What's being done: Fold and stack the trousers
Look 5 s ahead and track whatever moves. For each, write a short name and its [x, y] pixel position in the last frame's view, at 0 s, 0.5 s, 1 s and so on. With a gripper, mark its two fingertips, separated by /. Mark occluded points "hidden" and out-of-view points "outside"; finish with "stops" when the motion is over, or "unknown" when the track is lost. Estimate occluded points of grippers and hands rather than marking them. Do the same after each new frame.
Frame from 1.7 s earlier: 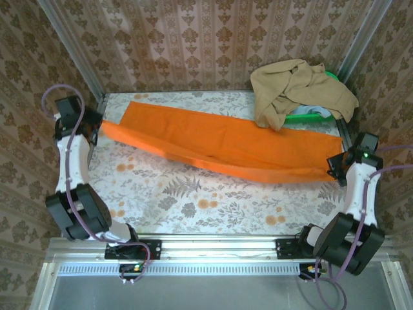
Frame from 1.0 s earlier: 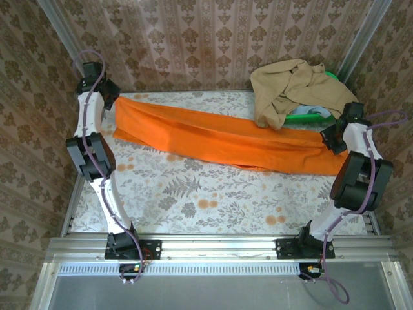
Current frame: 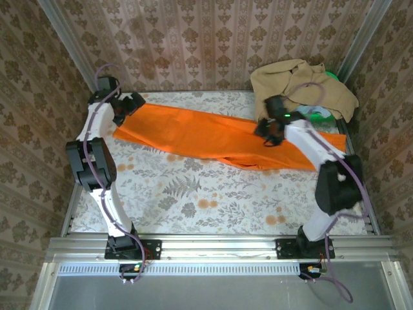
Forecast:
orange trousers: [228, 139] [226, 147] [226, 161] [230, 172] [230, 172] [230, 169] stops
robot's left gripper: [126, 118]/[141, 104] [145, 136]/[158, 124] [128, 178]/[141, 161] [127, 171]/[142, 155] [148, 168]/[166, 157] [149, 191]/[166, 179] [145, 179]/[159, 164] [140, 168]/[155, 153] [109, 165]/[122, 146] [105, 177]/[112, 165] [109, 171]/[110, 169]
robot's right gripper: [261, 132]/[271, 138] [231, 151]/[241, 152] [247, 181]/[258, 183] [273, 163]/[286, 169] [284, 184]/[297, 195] [284, 183]/[285, 183] [286, 189]/[295, 196] [289, 144]/[296, 149] [284, 157]/[292, 163] [270, 155]/[279, 160] [270, 154]/[280, 159]

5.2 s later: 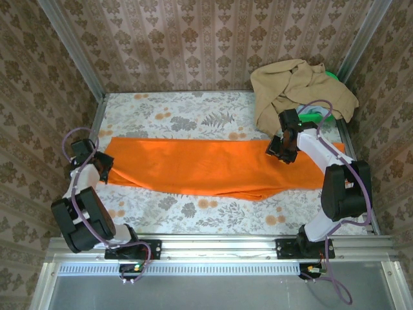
robot's left gripper: [107, 166]/[108, 164] [102, 175]/[112, 159] [106, 181]/[110, 174] [104, 178]/[107, 173] [104, 168]/[104, 168] [98, 177]/[105, 166] [93, 164]/[103, 154] [100, 158]/[117, 153] [105, 164]/[117, 161] [112, 162]/[112, 162] [125, 155]/[126, 155]
robot's right gripper: [270, 154]/[280, 159] [267, 155]/[277, 160] [265, 160]/[275, 165] [265, 160]/[275, 165] [263, 159]/[273, 164] [262, 159]/[272, 164] [259, 164]/[269, 168] [253, 169]/[267, 175] [252, 165]/[265, 170] [253, 163]/[267, 169] [255, 163]/[268, 168]

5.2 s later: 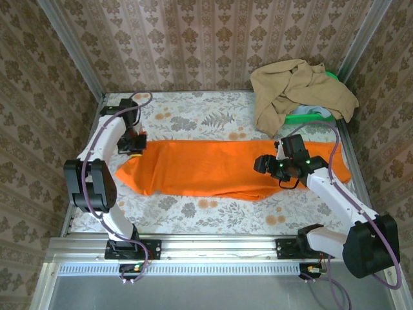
orange trousers: [231, 167] [242, 166] [250, 165] [256, 166] stops
robot's left gripper: [138, 155]/[138, 155] [167, 147]/[168, 146] [207, 141]/[207, 141] [231, 148]/[231, 147] [235, 149]/[255, 141] [162, 168]/[181, 162] [168, 168]/[187, 167] [174, 168]/[189, 168] [175, 169]/[188, 168] [174, 169]/[187, 168] [180, 169]/[194, 169]
robot's right gripper: [256, 166]/[269, 172] [258, 169]/[271, 175] [264, 169]/[278, 175] [267, 166]/[280, 173] [267, 167]/[280, 173] [224, 152]/[238, 152] [213, 169]/[226, 169] [241, 177]/[254, 176] [237, 165]/[250, 161] [272, 178]/[285, 175] [262, 170]/[275, 169]

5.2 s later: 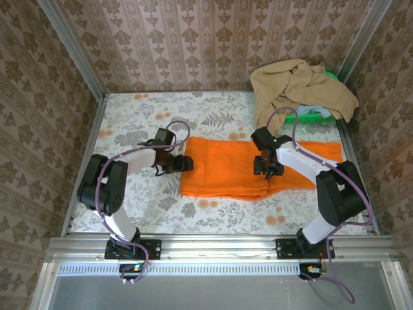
orange trousers: [257, 167] [257, 167] [257, 167] [248, 167] [218, 167] [199, 165] [195, 165] [205, 165] [220, 163] [227, 161] [233, 163]
robot's left gripper: [180, 169]/[192, 168] [182, 169]/[188, 168] [191, 169]/[193, 168] [183, 157]/[184, 157] [154, 158]/[154, 158] [135, 150]/[136, 150] [134, 146]/[135, 146] [163, 137]/[164, 137] [201, 135]/[201, 135] [233, 132]/[233, 132] [249, 140]/[250, 140]
robot's right gripper: [259, 171]/[273, 172] [260, 175]/[273, 176] [259, 174]/[272, 175] [260, 170]/[273, 172] [257, 169]/[270, 171] [262, 166]/[275, 169] [265, 167]/[278, 170] [269, 169]/[282, 173] [268, 168]/[280, 173] [267, 170]/[279, 175] [284, 163]/[296, 170]

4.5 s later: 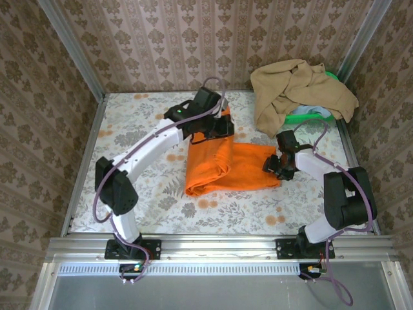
orange trousers: [227, 161] [233, 163] [239, 164] [243, 164] [244, 164] [245, 163] [245, 163] [243, 163] [221, 160] [199, 157] [165, 158]
robot's left gripper: [232, 132]/[233, 132] [249, 140]/[249, 140] [258, 141]/[259, 141] [269, 144]/[270, 144] [279, 154]/[280, 153] [262, 152]/[279, 146] [216, 142]/[236, 138] [241, 166]/[261, 170] [231, 170]/[248, 167] [195, 163]/[207, 154] [159, 163]/[174, 153]
robot's right gripper: [267, 170]/[279, 175] [284, 162]/[296, 170] [279, 171]/[290, 177] [278, 171]/[289, 177] [278, 171]/[289, 177] [293, 155]/[307, 164] [279, 165]/[291, 172] [271, 172]/[281, 179] [271, 168]/[282, 174] [271, 162]/[283, 169] [275, 159]/[287, 166]

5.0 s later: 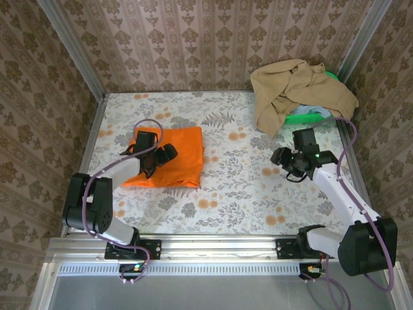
orange trousers: [165, 158] [165, 158] [160, 153] [149, 139] [146, 136] [146, 134] [142, 126] [138, 117] [134, 108] stops
robot's left gripper: [158, 163]/[174, 153] [188, 164]/[209, 162] [174, 173]/[192, 167] [156, 150]/[174, 146] [139, 159]/[162, 153] [139, 173]/[157, 165] [134, 160]/[150, 150] [129, 148]/[144, 139] [124, 134]/[140, 128] [114, 144]/[135, 135] [110, 155]/[136, 148]
robot's right gripper: [275, 159]/[287, 166] [274, 155]/[287, 163] [274, 154]/[287, 161] [276, 152]/[289, 160] [276, 150]/[290, 157] [275, 148]/[288, 156] [274, 148]/[287, 156] [275, 149]/[288, 156] [275, 149]/[288, 157] [275, 143]/[289, 151] [274, 131]/[298, 134]

